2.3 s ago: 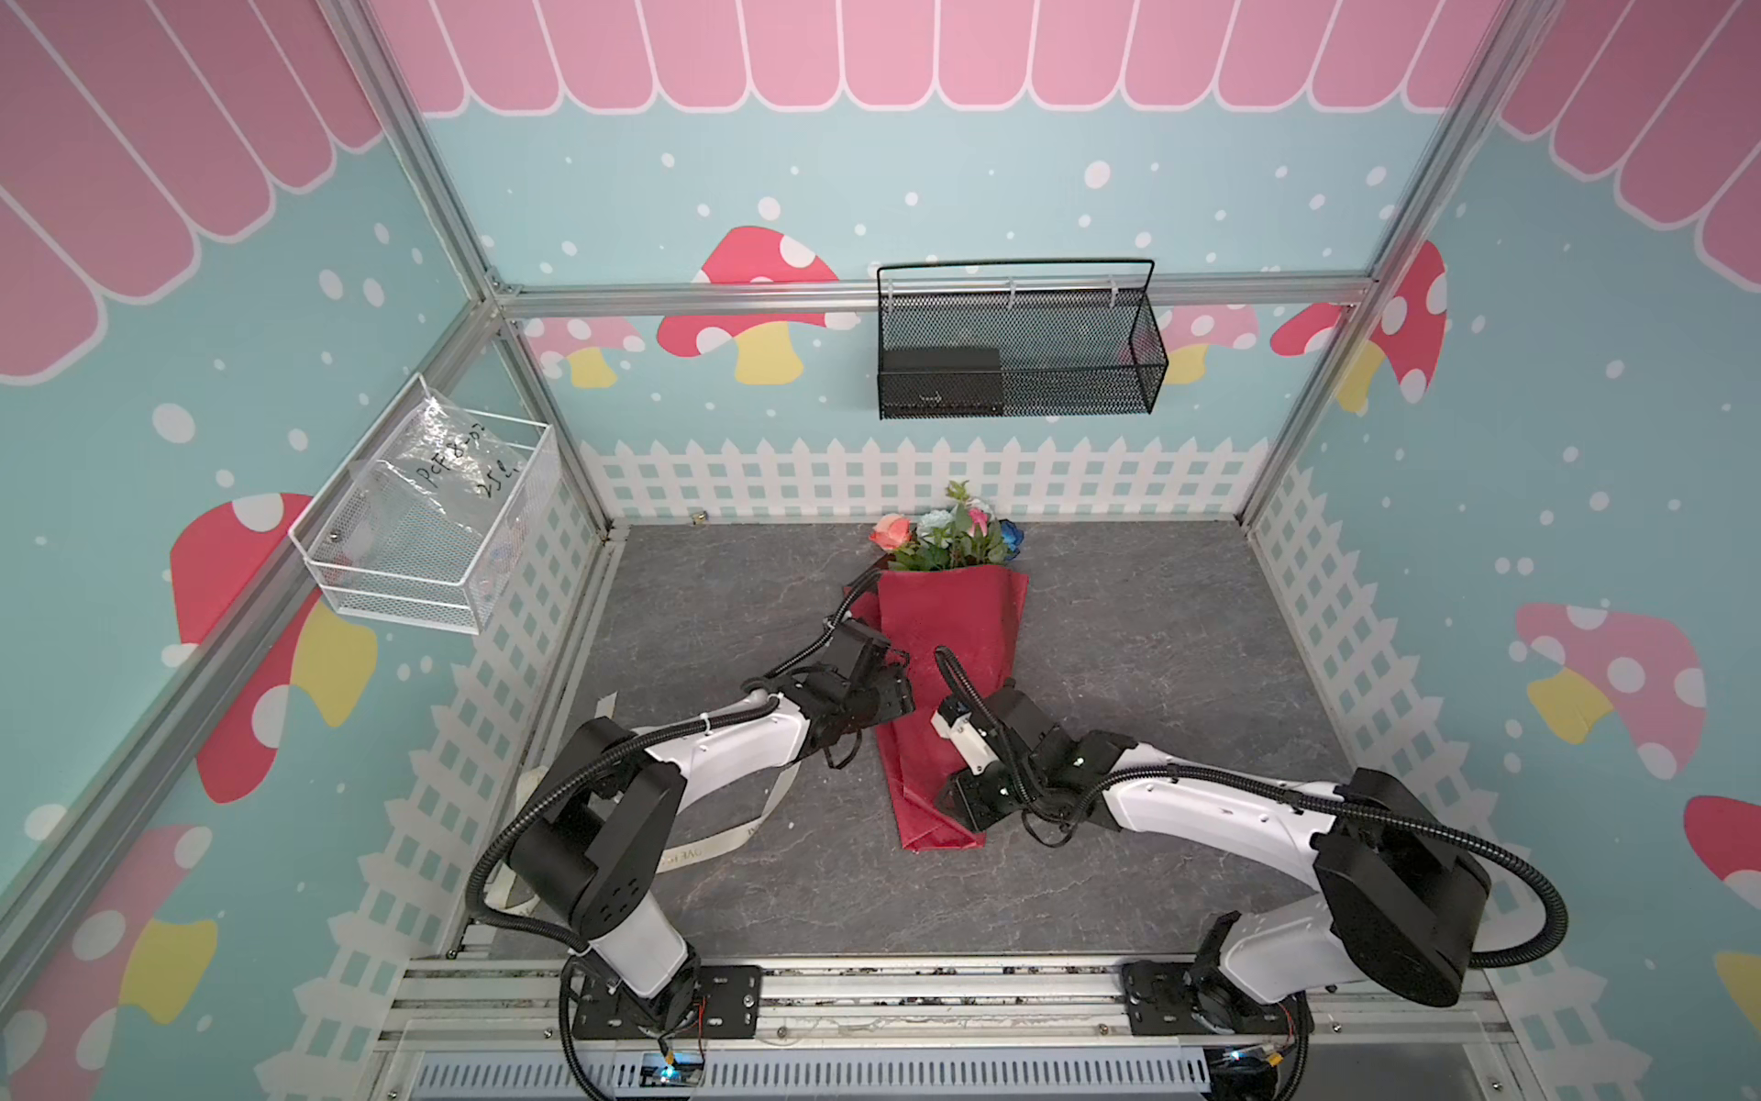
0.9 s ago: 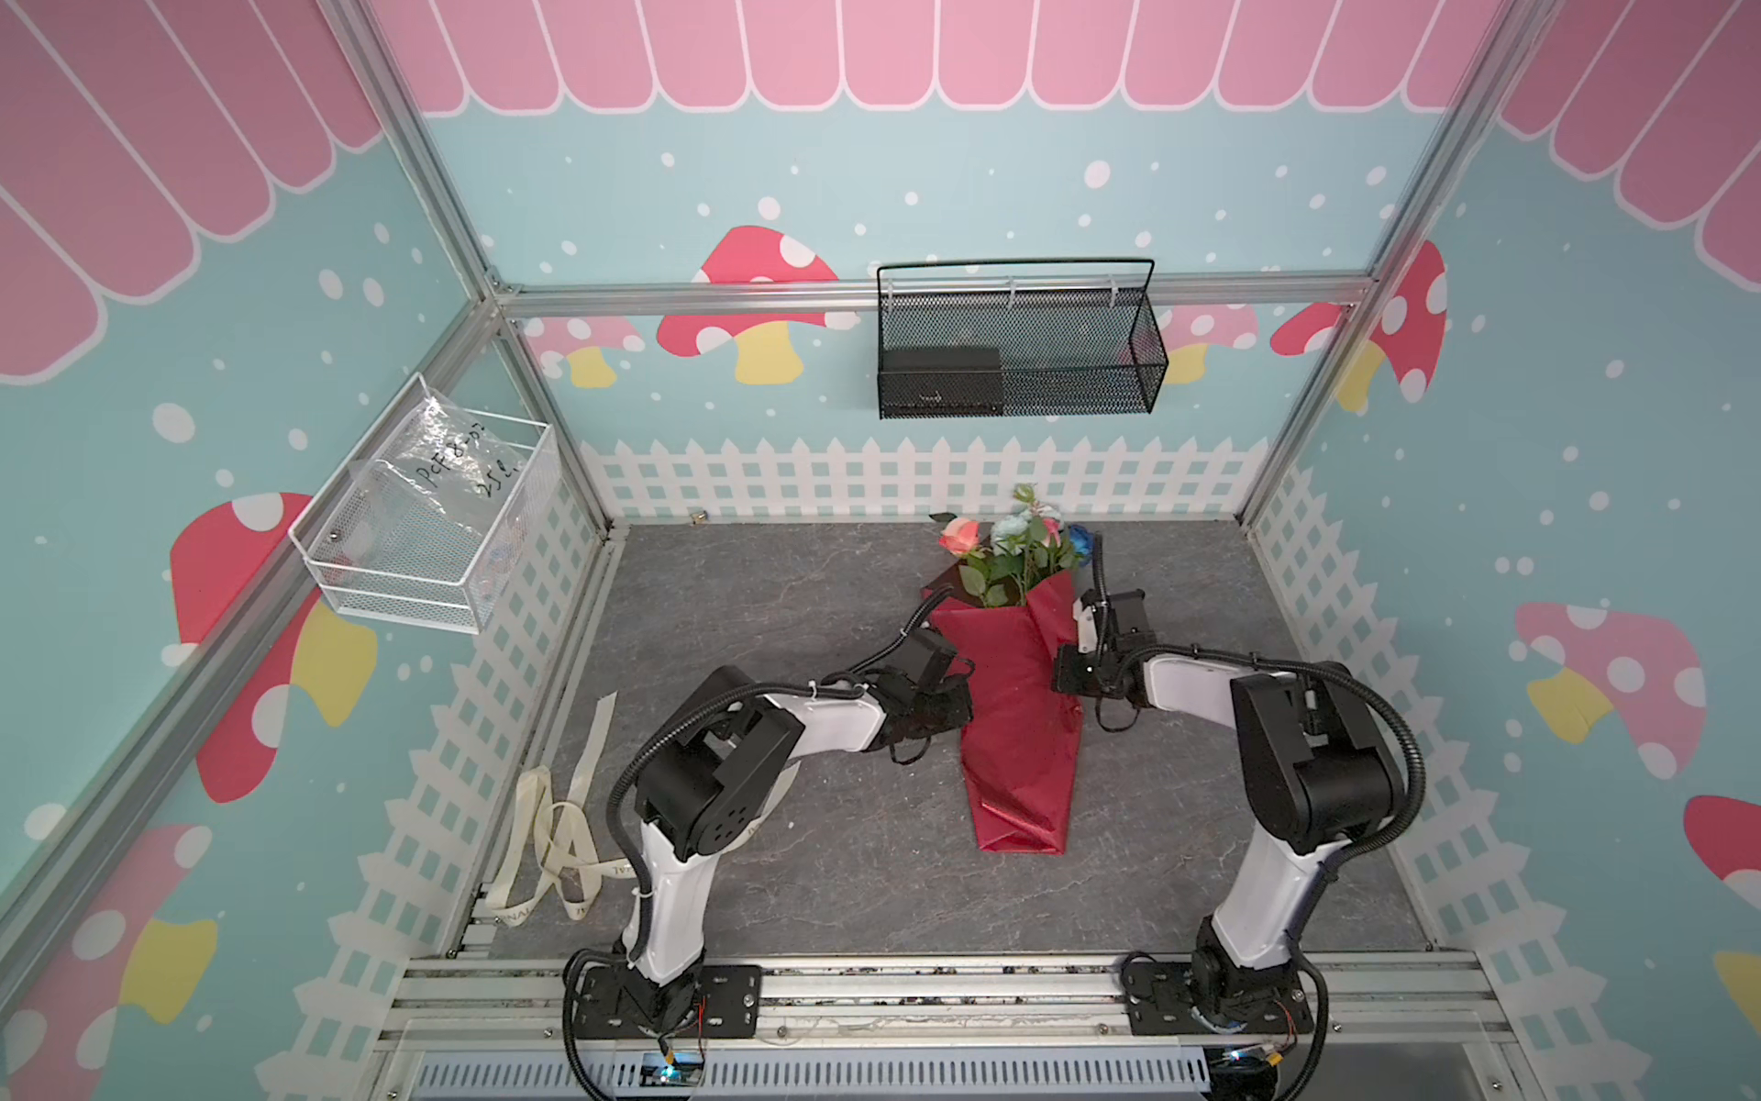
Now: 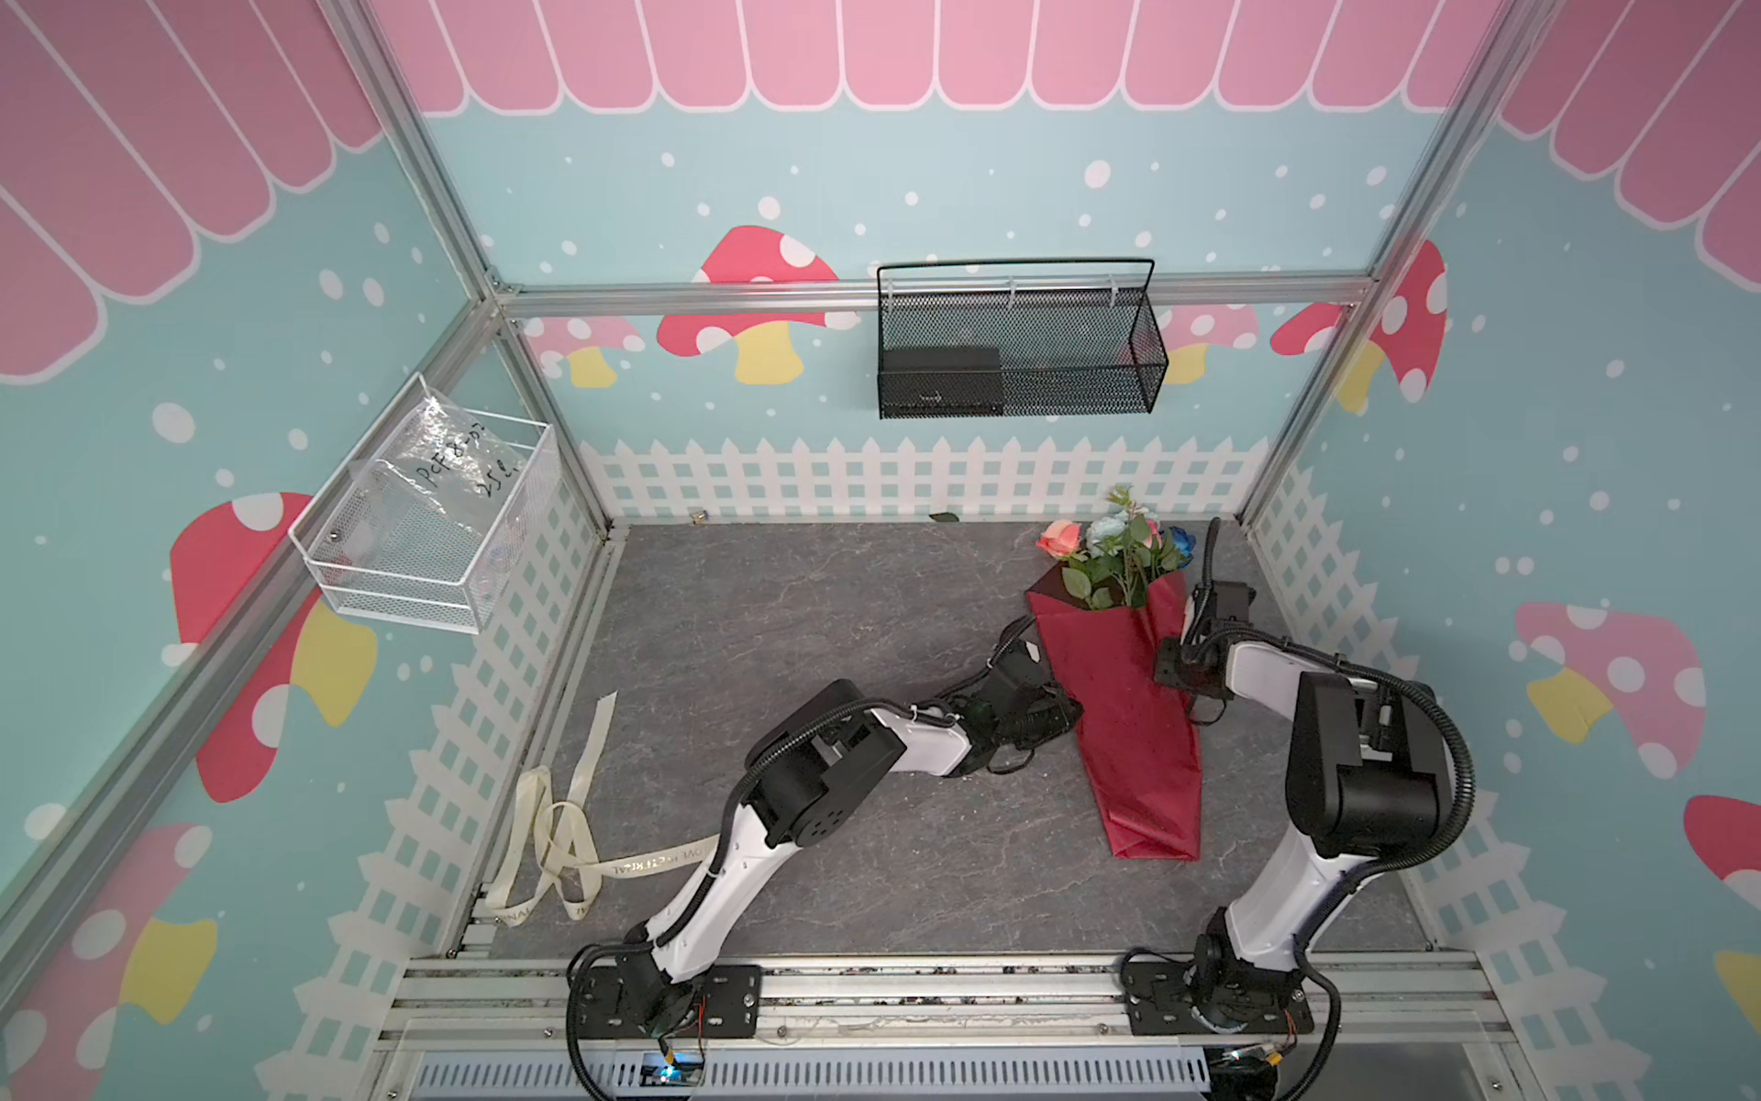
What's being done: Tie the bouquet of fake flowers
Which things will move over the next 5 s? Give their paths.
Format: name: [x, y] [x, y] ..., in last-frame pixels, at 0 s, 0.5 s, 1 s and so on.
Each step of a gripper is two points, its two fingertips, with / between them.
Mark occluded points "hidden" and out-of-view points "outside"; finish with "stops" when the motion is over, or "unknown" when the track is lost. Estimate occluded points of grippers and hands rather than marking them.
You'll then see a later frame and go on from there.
cream ribbon: [567, 842] [567, 842] [567, 842] [575, 840] [575, 840] [575, 840] [575, 840] [575, 840] [575, 840] [596, 831] [648, 821]
left gripper: [1079, 721]/[1070, 702] [1081, 713]/[1073, 692] [1040, 698]/[1037, 670] [989, 691]/[986, 659] [927, 724]/[919, 685] [818, 800]/[794, 781] [809, 809]/[787, 791] [806, 809]/[789, 798] [808, 809]/[797, 800] [895, 767]/[889, 759] [1024, 728]/[1021, 719]
right gripper: [1156, 677]/[1158, 652] [1158, 675]/[1161, 647] [1171, 651]/[1176, 616] [1162, 657]/[1167, 619] [1123, 683]/[1123, 647] [1095, 705]/[1092, 663] [1096, 704]/[1093, 660] [1098, 702]/[1095, 658] [1102, 695]/[1099, 651] [1111, 686]/[1109, 641] [1123, 677]/[1124, 630]

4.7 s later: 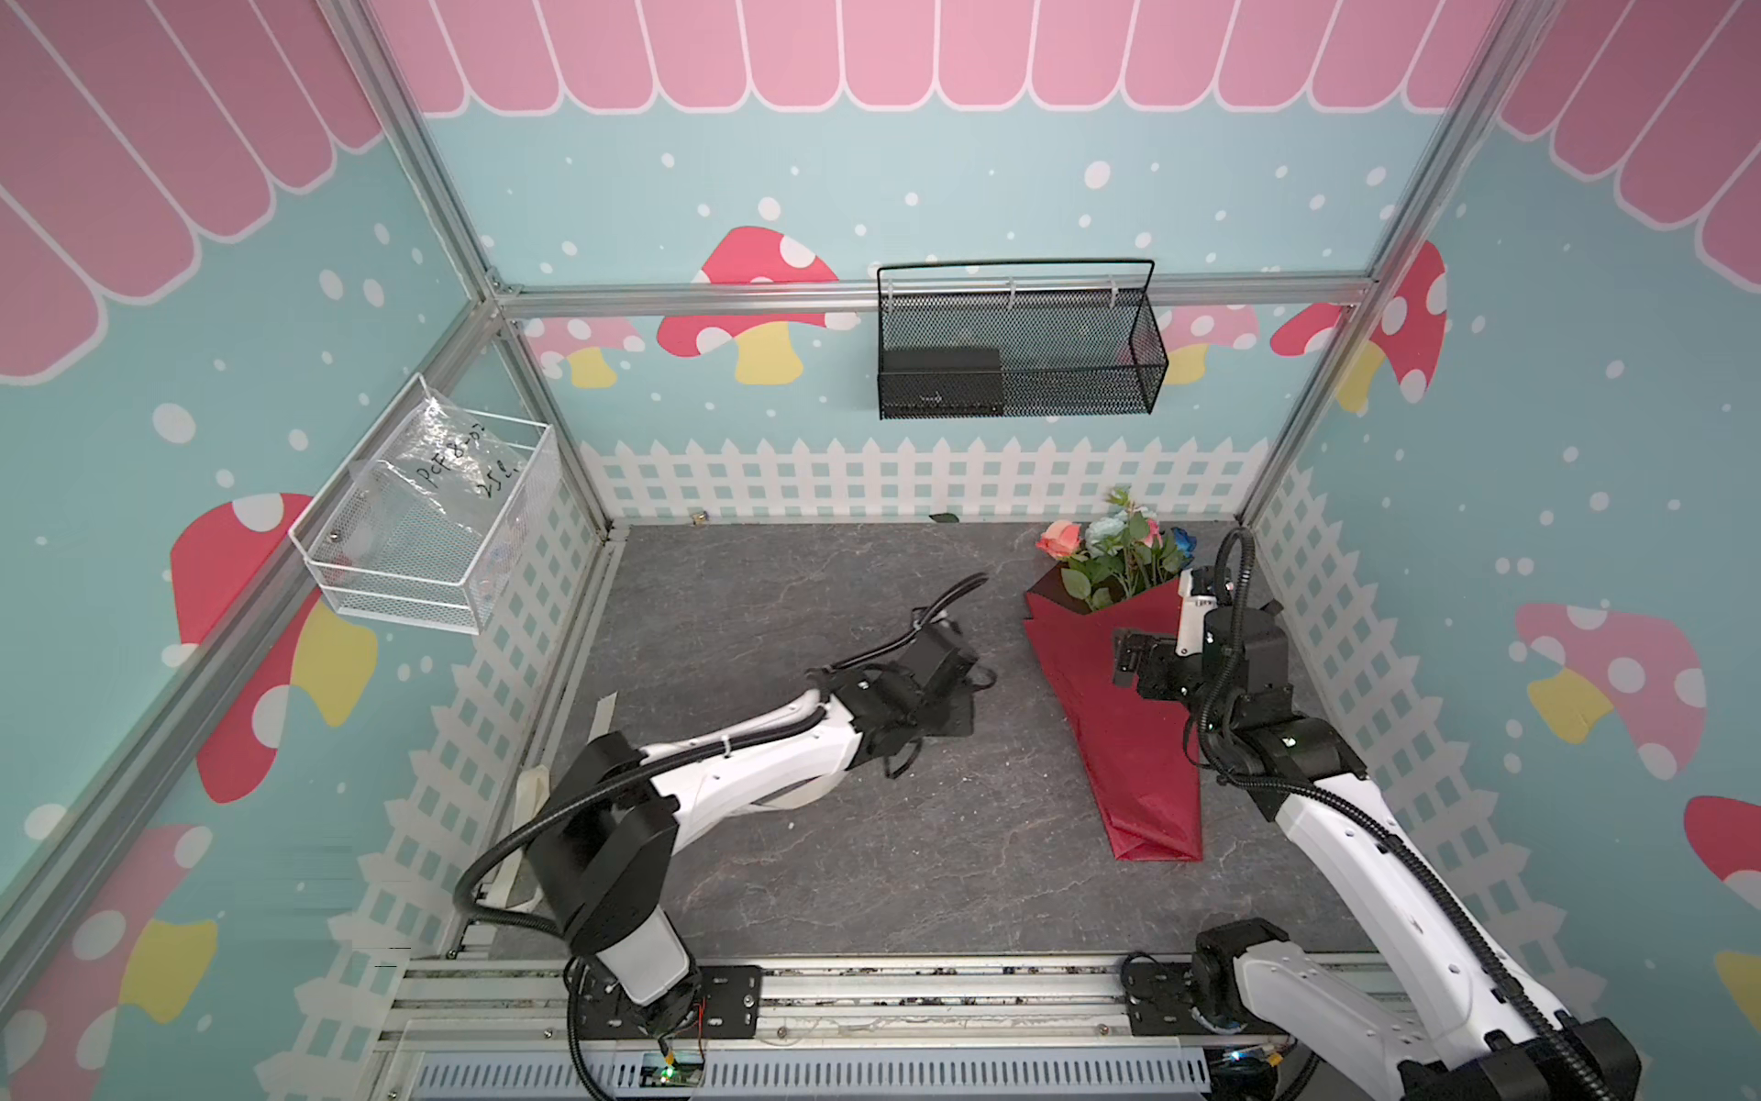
cream ribbon: [614, 823] [677, 817] [725, 804] [732, 806] [732, 806] [732, 806] [732, 806] [732, 806] [732, 806] [732, 806] [751, 789]
left gripper: [971, 729]/[966, 721] [1065, 731]/[1063, 720] [1110, 750]/[1111, 727] [983, 746]/[984, 709] [762, 719]/[743, 690] [691, 725]/[661, 710] [676, 725]/[643, 714] [680, 727]/[647, 716] [682, 727]/[649, 716] [691, 729]/[660, 716] [721, 728]/[696, 710]
right gripper: [1117, 683]/[1117, 636] [1128, 673]/[1131, 627] [1135, 672]/[1142, 627] [1111, 702]/[1111, 657] [1054, 762]/[1048, 719] [1026, 784]/[1016, 740] [990, 804]/[973, 763] [947, 829]/[925, 793] [911, 840]/[889, 804] [911, 823]/[894, 793] [961, 778]/[949, 754]

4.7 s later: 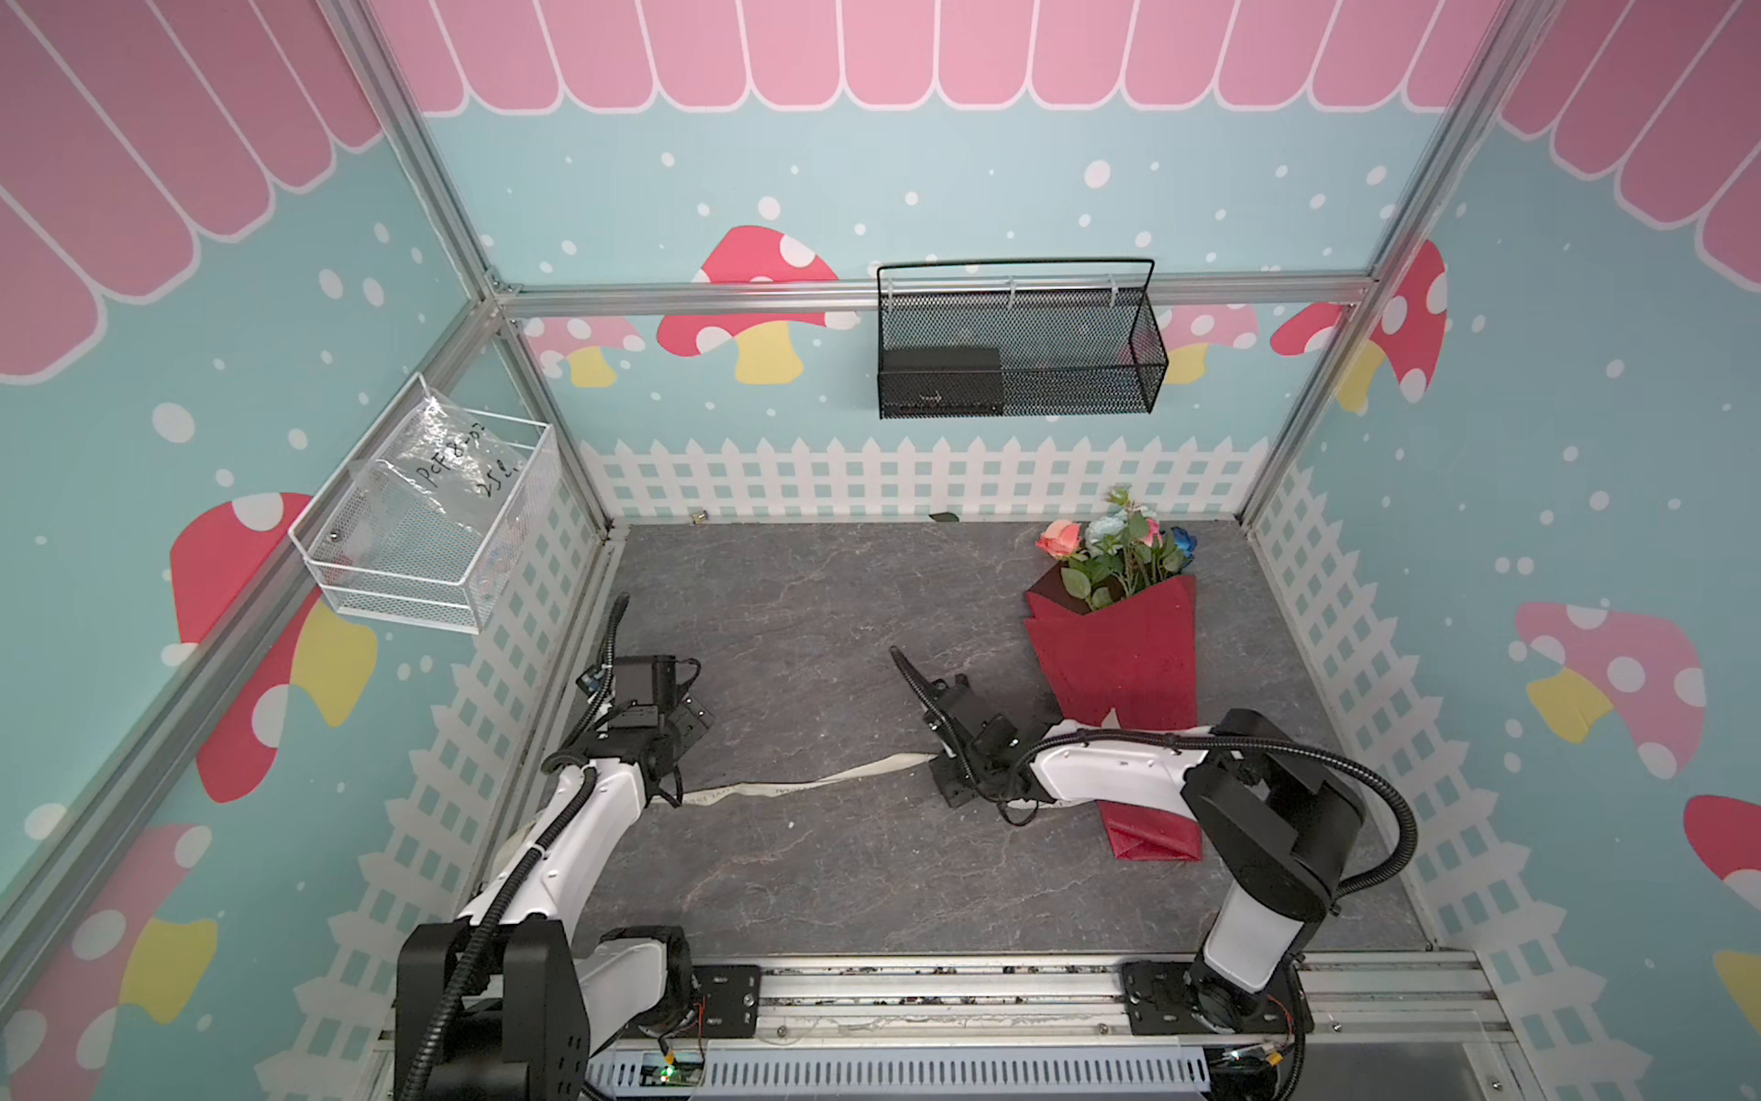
cream ribbon: [743, 790] [758, 788] [765, 787] [766, 786] [767, 782] [772, 775] [780, 766] stops
left gripper: [704, 732]/[677, 716] [736, 725]/[713, 704] [743, 728]/[720, 706] [720, 747]/[696, 728] [689, 773]/[667, 761] [685, 750]/[673, 741] [699, 717]/[686, 707] [769, 673]/[745, 650] [951, 667]/[937, 643] [1065, 668]/[1057, 645] [1075, 683]/[1069, 661]
right gripper: [947, 787]/[935, 765] [973, 770]/[962, 745] [1039, 764]/[1032, 731] [1097, 768]/[1094, 730] [1108, 775]/[1105, 737] [1104, 767]/[1104, 728] [1065, 806]/[1060, 772] [1064, 777]/[1063, 736] [1131, 726]/[1140, 689] [1160, 701]/[1174, 668] [1132, 700]/[1146, 669]

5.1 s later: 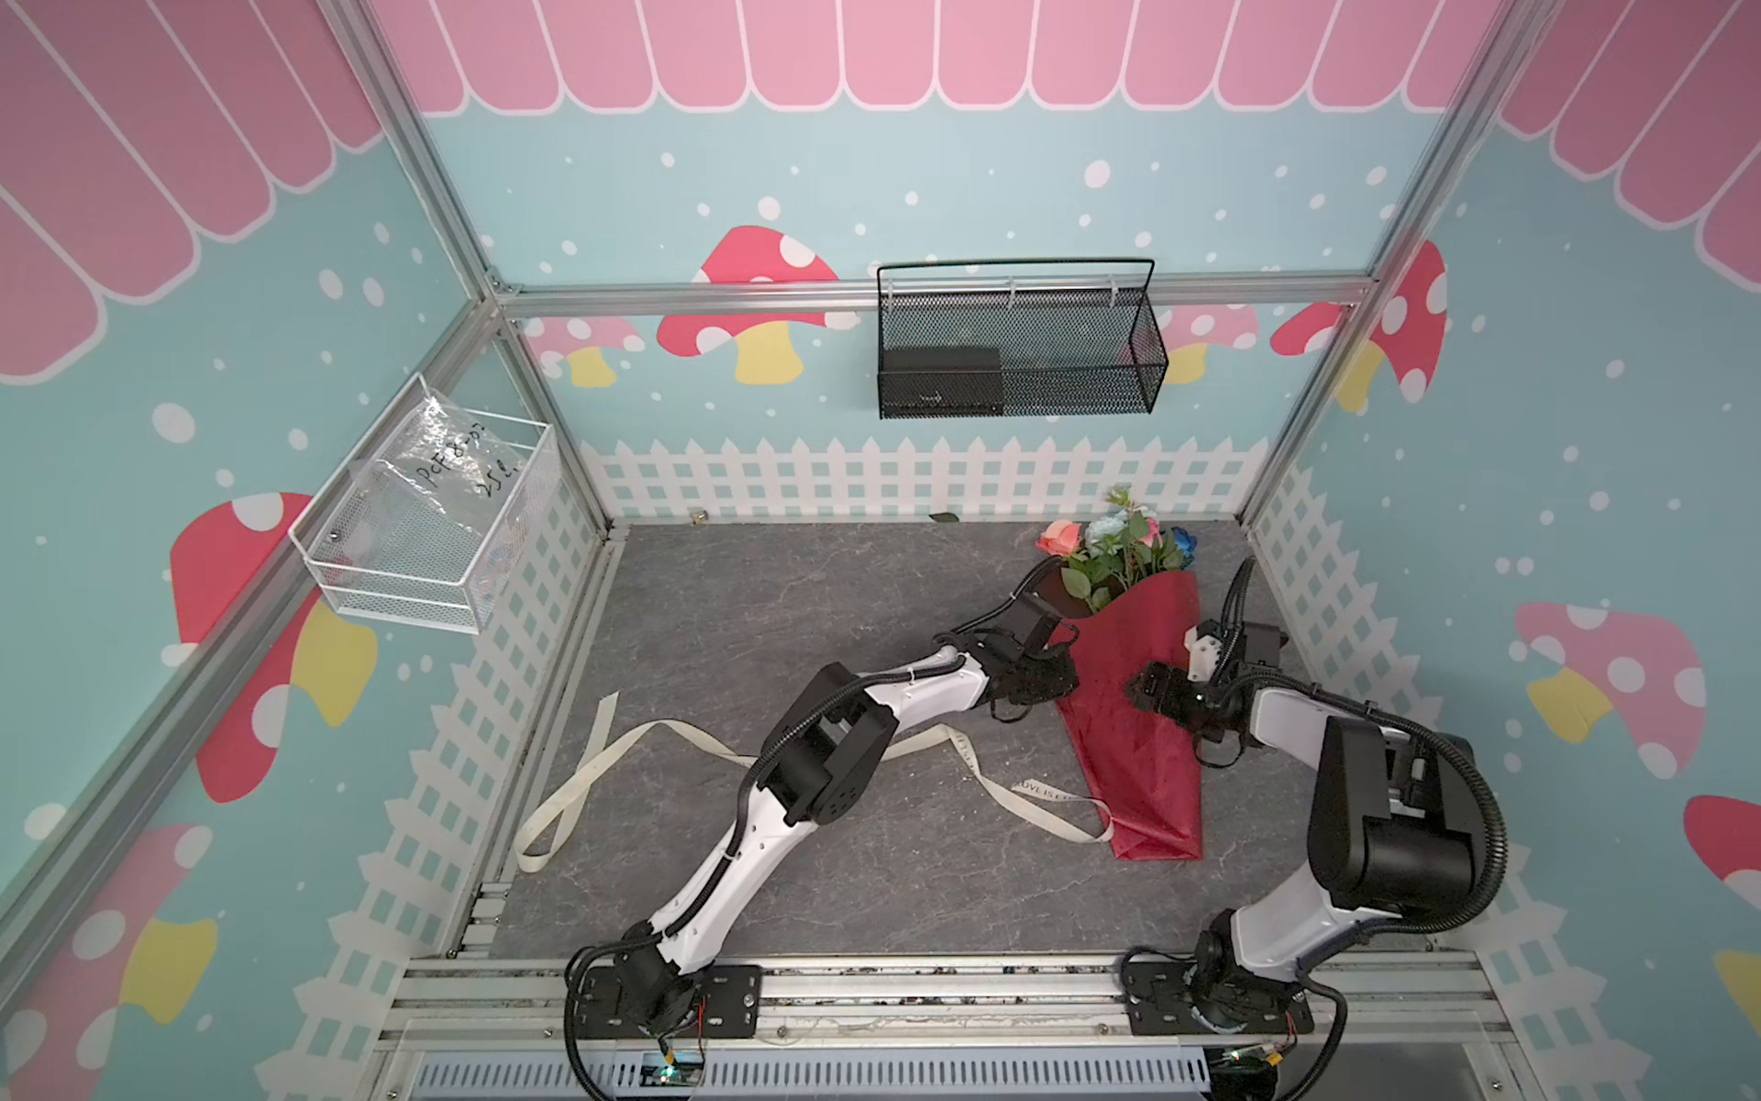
bouquet of fake flowers in red wrap: [1131, 677] [1131, 677] [1127, 673] [1123, 669] [1123, 665] [1117, 653] [1109, 639] [944, 721] [894, 740] [963, 732] [997, 700]
left gripper: [1076, 685]/[1070, 663] [1073, 677]/[1065, 655] [1074, 680]/[1068, 658] [1076, 683]/[1070, 661] [1071, 685]/[1064, 663] [1017, 676]/[1005, 649] [944, 663]/[927, 630] [836, 688]/[820, 655] [826, 716]/[809, 680] [842, 718]/[826, 685] [844, 712]/[828, 678]
right gripper: [1128, 699]/[1142, 669] [1128, 699]/[1142, 669] [1114, 696]/[1124, 669] [1101, 694]/[1106, 669] [1107, 698]/[1110, 678] [1108, 696]/[1110, 676] [1106, 691]/[1109, 672] [947, 765]/[949, 746] [891, 782]/[894, 762] [955, 782]/[960, 762] [991, 745]/[997, 726]

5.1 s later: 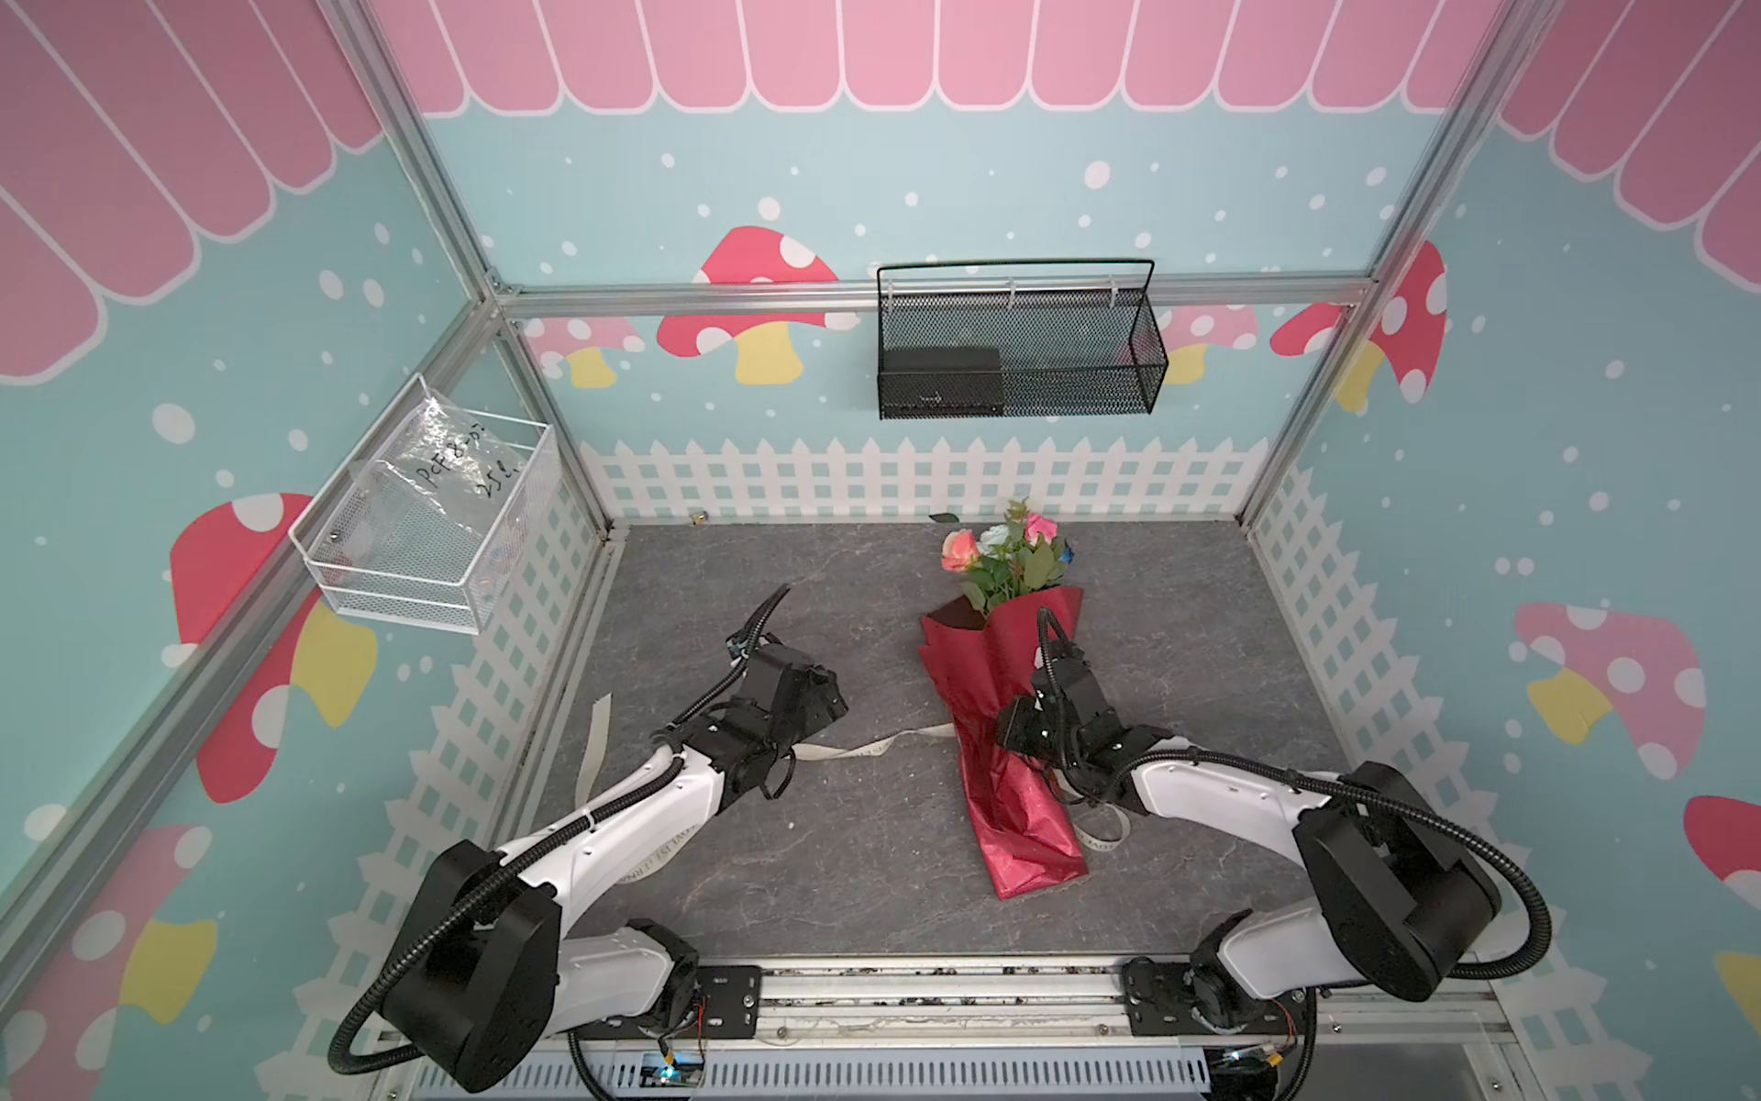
bouquet of fake flowers in red wrap: [1004, 694] [951, 706] stops
left gripper: [845, 710]/[828, 677] [808, 699]/[789, 666] [781, 697]/[761, 664] [769, 701]/[744, 667] [912, 708]/[901, 671] [916, 696]/[905, 666] [916, 702]/[905, 674] [917, 692]/[908, 660] [919, 682]/[910, 645] [922, 721]/[914, 683] [913, 749]/[909, 715]
right gripper: [999, 738]/[1004, 718] [954, 744]/[959, 721] [958, 736]/[964, 700] [1029, 745]/[1036, 703] [995, 753]/[992, 712] [977, 746]/[971, 707] [977, 740]/[977, 710] [992, 730]/[990, 696] [1008, 720]/[1004, 681] [1057, 746]/[1051, 705] [1082, 817]/[1079, 778]

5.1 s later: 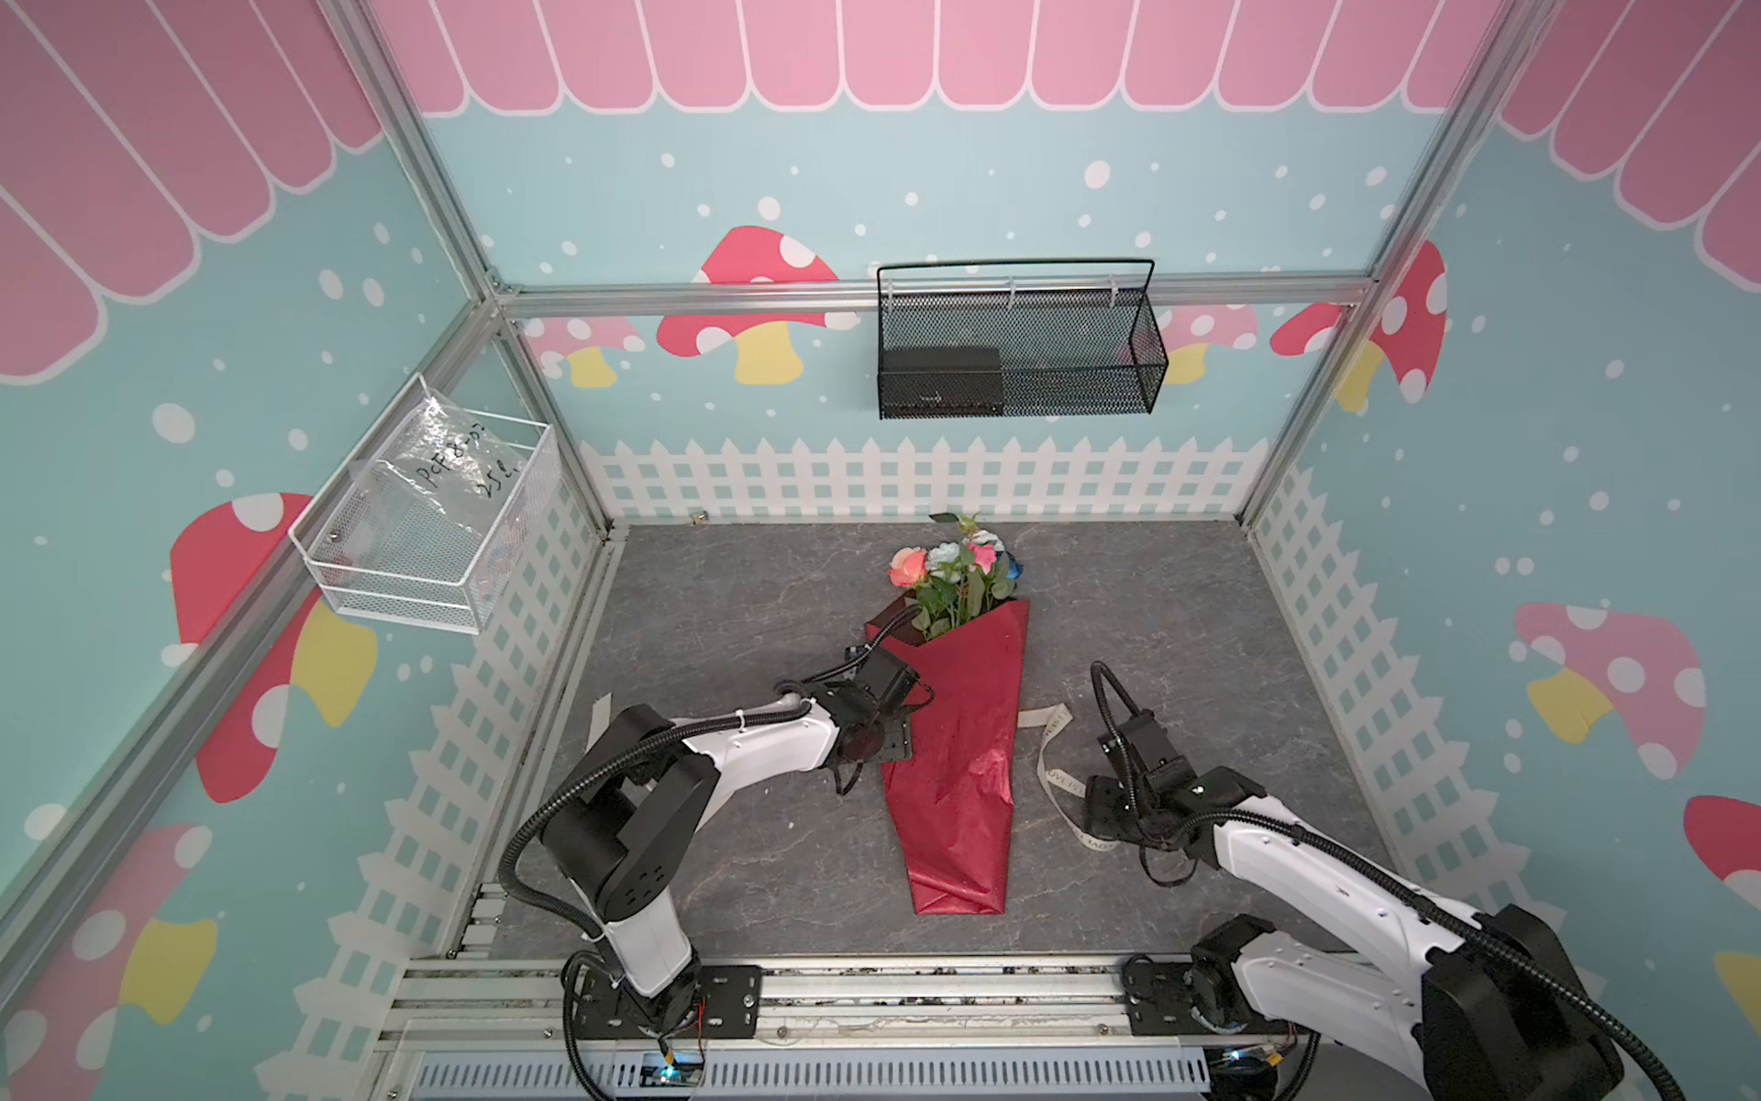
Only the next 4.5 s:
cream ribbon: [803, 751] [806, 751] [817, 749] [809, 749] [798, 749] [798, 749] [799, 749] [812, 748] [868, 695] [885, 647]
left gripper: [911, 754]/[908, 721] [915, 748]/[910, 712] [912, 728]/[904, 688] [781, 735]/[762, 705] [647, 748]/[617, 728] [621, 757]/[595, 735] [621, 752]/[608, 738] [696, 718]/[685, 707] [775, 628]/[769, 617] [882, 580]/[877, 569]
right gripper: [1087, 831]/[1084, 793] [1105, 809]/[1107, 788] [1098, 727]/[1101, 712] [1041, 673]/[1041, 661] [987, 639]/[985, 628] [984, 639]/[981, 628] [972, 638]/[969, 627] [980, 626]/[978, 615] [967, 569]/[962, 556] [919, 499]/[914, 485]

